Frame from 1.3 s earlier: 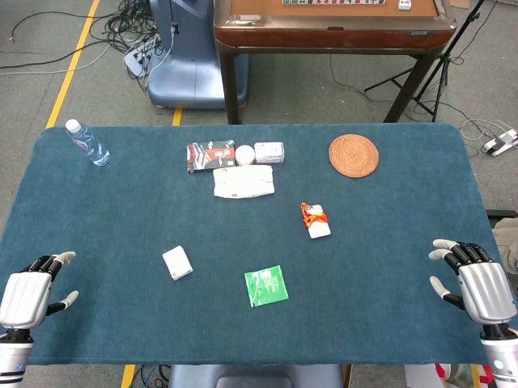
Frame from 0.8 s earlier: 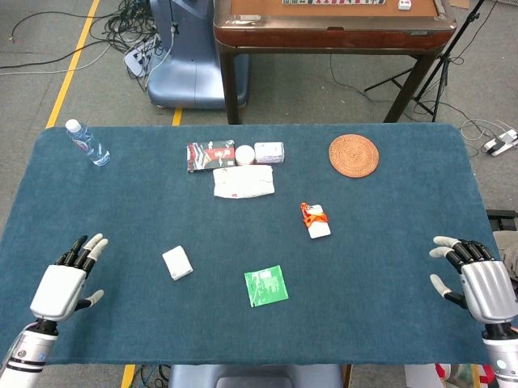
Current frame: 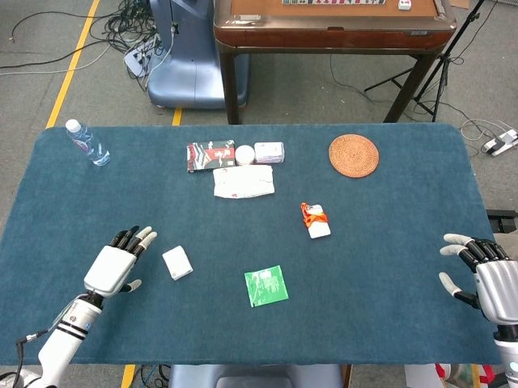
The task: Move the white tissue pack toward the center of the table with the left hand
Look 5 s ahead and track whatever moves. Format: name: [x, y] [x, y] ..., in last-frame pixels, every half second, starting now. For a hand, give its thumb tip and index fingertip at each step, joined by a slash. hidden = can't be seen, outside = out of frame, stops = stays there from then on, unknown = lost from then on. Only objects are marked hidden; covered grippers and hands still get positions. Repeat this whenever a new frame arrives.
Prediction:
small white tissue pack: [177, 263] [177, 263] [177, 263] [177, 263] [186, 256] [194, 247] [200, 238] [203, 233] stops
left robot hand: [140, 281]/[155, 234] [146, 274]/[161, 227] [156, 273]/[172, 226] [164, 268]/[179, 221] [176, 262]/[192, 216] [186, 255]/[201, 209] [194, 246]/[210, 200] [205, 243]/[222, 198] [186, 241]/[202, 195] [179, 237]/[195, 191] [187, 235]/[203, 190]
right robot hand: [440, 274]/[441, 251] [442, 273]/[442, 251] [445, 273]/[446, 251] [448, 272]/[450, 250] [451, 272]/[453, 249] [453, 271]/[455, 249] stops

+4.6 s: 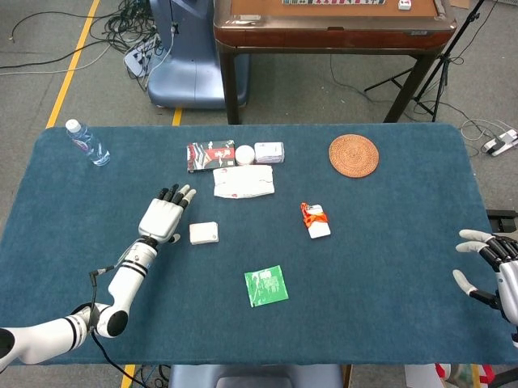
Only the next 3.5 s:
small white tissue pack: [204, 233] [204, 233] [217, 230] [229, 226] [238, 223] stops
left robot hand: [179, 236]/[195, 191] [189, 234]/[206, 190] [204, 234]/[223, 192] [218, 232]/[238, 190] [228, 233]/[250, 190] [237, 240]/[260, 197] [184, 244]/[202, 196] [109, 267]/[114, 213]
right robot hand: [454, 272]/[456, 248] [456, 271]/[458, 248] [459, 271]/[462, 248] [458, 271]/[462, 248] [457, 273]/[460, 249] [453, 273]/[456, 250] [449, 274]/[450, 250] [444, 275]/[445, 250]

